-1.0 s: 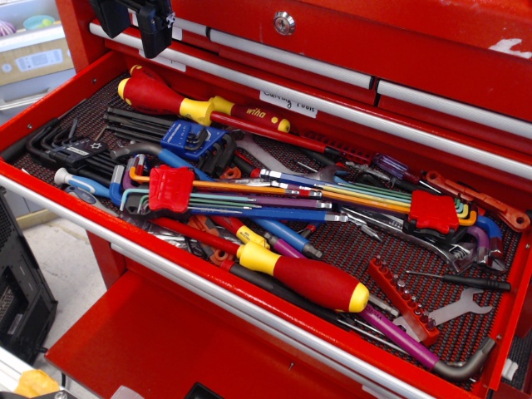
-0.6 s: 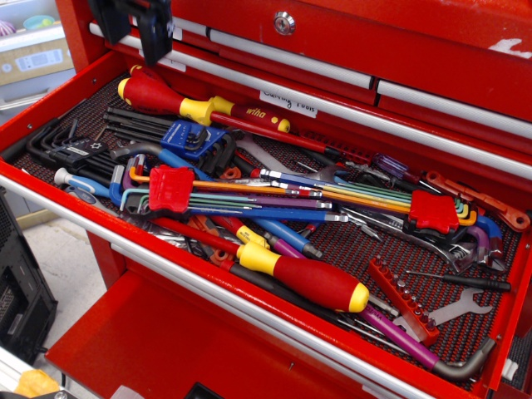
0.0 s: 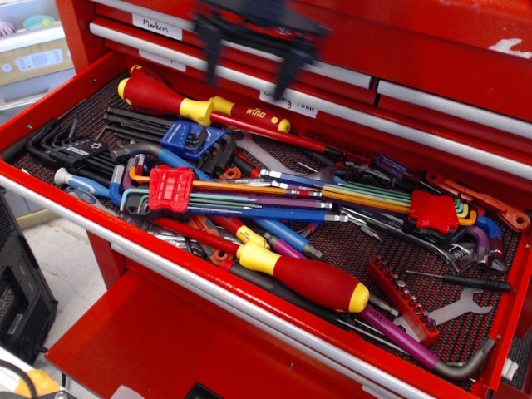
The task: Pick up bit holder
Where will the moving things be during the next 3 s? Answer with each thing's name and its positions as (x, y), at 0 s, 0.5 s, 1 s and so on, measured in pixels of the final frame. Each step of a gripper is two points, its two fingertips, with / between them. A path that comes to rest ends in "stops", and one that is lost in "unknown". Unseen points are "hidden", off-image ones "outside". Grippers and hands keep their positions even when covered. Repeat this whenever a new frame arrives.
red bit holder: (404, 300) (404, 300) (404, 300) (406, 300) (408, 301) (398, 282) (386, 228)
black robot gripper: (211, 84)/(278, 98) (326, 159)/(389, 163) (372, 254)/(433, 248) (385, 288)/(433, 278) (394, 313)/(422, 301) (387, 293)/(412, 283) (375, 237)/(401, 229)

